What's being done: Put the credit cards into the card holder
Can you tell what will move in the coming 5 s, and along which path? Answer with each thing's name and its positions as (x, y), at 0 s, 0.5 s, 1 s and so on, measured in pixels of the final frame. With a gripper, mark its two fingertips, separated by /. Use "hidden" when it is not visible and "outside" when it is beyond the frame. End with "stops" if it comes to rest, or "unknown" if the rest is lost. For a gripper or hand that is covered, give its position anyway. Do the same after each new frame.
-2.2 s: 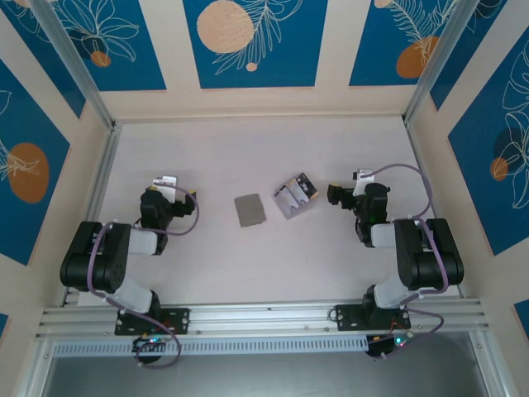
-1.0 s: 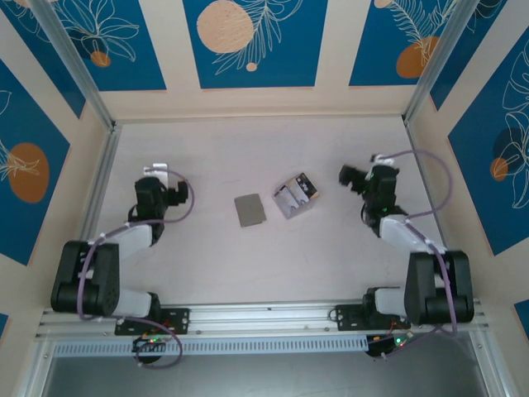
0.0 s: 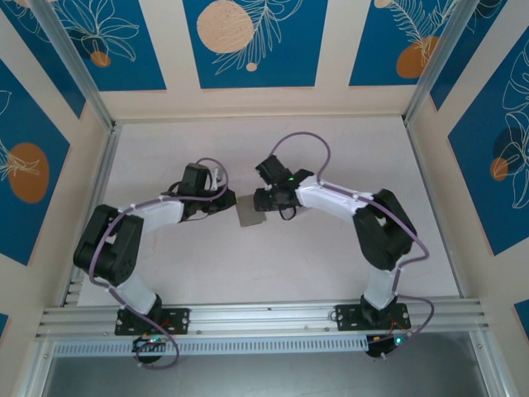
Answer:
gray card holder wallet: (250, 210) (250, 210) (250, 210) (250, 212) (250, 213) (250, 216) (250, 225) stops
robot's left gripper: (237, 200)/(237, 200) (244, 204)/(244, 204) (244, 204)/(244, 204) (245, 204)/(245, 204) (245, 204)/(245, 204) (242, 212)/(242, 212) (241, 222)/(241, 222) (236, 229)/(236, 229) stops
robot's right gripper: (260, 204)/(270, 202) (251, 210)/(264, 207) (253, 209)/(264, 206) (258, 203)/(259, 203) (263, 201)/(264, 201) (269, 214)/(270, 214) (274, 227)/(279, 226) (259, 210)/(260, 210) (266, 223)/(267, 223) (267, 226)/(270, 226) (259, 223)/(268, 224)

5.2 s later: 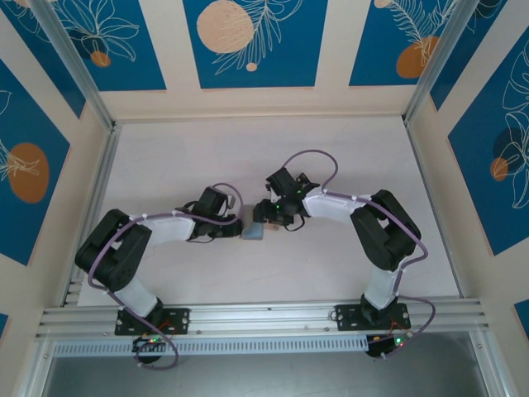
gray card holder wallet: (254, 223) (260, 224) (260, 224) (259, 225) (253, 225) (254, 227) (257, 230) stops
robot's left gripper: (237, 230)/(241, 230) (232, 234)/(243, 234) (218, 235)/(233, 233) (234, 214)/(248, 213) (229, 223)/(237, 223) (227, 227)/(238, 227) (243, 224)/(247, 224) (253, 219)/(258, 219) (253, 226)/(259, 226) (252, 226)/(252, 226) (250, 226)/(250, 226)
robot's right gripper: (256, 219)/(269, 221) (251, 217)/(266, 217) (256, 222)/(271, 221) (254, 222)/(269, 221) (256, 221)/(271, 220) (264, 217)/(280, 217) (268, 214)/(284, 214) stops

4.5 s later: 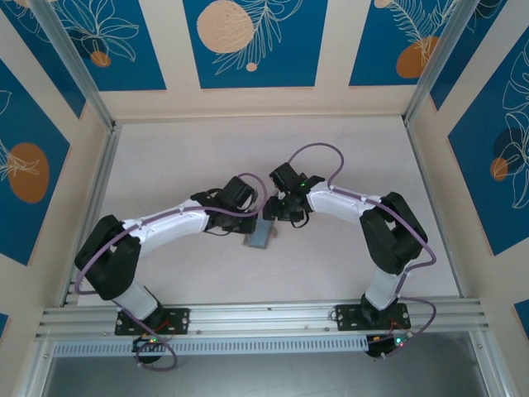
gray card holder wallet: (260, 233) (257, 234) (254, 234) (251, 234) (250, 237) stops
robot's left gripper: (252, 226)/(253, 226) (250, 226)/(250, 226) (247, 226)/(247, 226) (233, 232)/(233, 232) (227, 243)/(227, 243) (227, 246)/(227, 246) (210, 243)/(216, 242) (232, 241)/(232, 241) stops
robot's right gripper: (268, 216)/(283, 217) (268, 213)/(283, 213) (264, 220)/(267, 220) (259, 224)/(262, 224) (250, 229)/(254, 228) (246, 240)/(249, 239) (242, 241)/(247, 241) (243, 241)/(248, 240) (251, 238)/(256, 237) (255, 229)/(259, 228) (294, 187)/(304, 186)

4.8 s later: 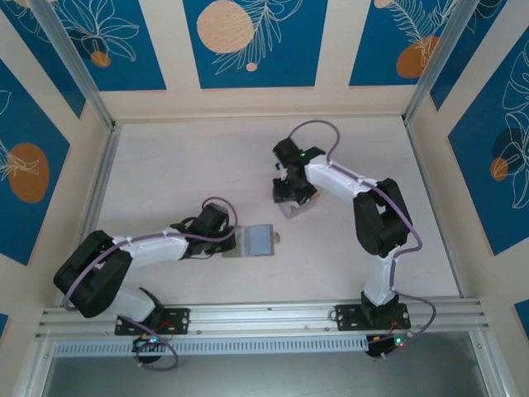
robot's right gripper: (279, 201)/(287, 200) (296, 186)/(305, 185) (293, 191)/(300, 189) (291, 192)/(298, 190) (291, 195)/(298, 193) (294, 200)/(301, 198) (297, 204)/(305, 201) (296, 202)/(304, 199) (293, 198)/(303, 194) (297, 194)/(303, 192) (299, 193)/(305, 191)

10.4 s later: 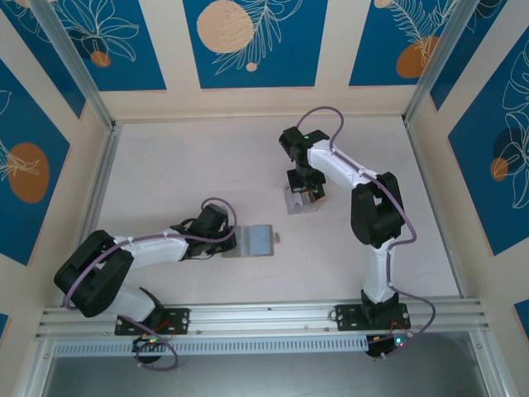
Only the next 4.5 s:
clear stand with credit cards: (304, 195) (304, 195) (304, 195) (304, 195) (303, 196) (301, 196) (301, 196) (300, 196) (300, 197) (286, 202)
robot's left gripper: (233, 241)/(233, 241) (233, 241)/(233, 241) (233, 241)/(233, 241) (231, 242)/(231, 242) (226, 243)/(226, 243) (234, 219)/(234, 219) (248, 218)/(248, 218) (249, 217)/(249, 217) (259, 207)/(259, 207) (265, 201)/(265, 201)
robot's right gripper: (307, 190)/(307, 190) (304, 190)/(304, 190) (300, 192)/(304, 191) (300, 194)/(304, 193) (298, 195)/(304, 195) (299, 194)/(301, 194) (302, 194)/(304, 194) (301, 195)/(303, 195) (302, 195)/(303, 195) (288, 200)/(288, 200)

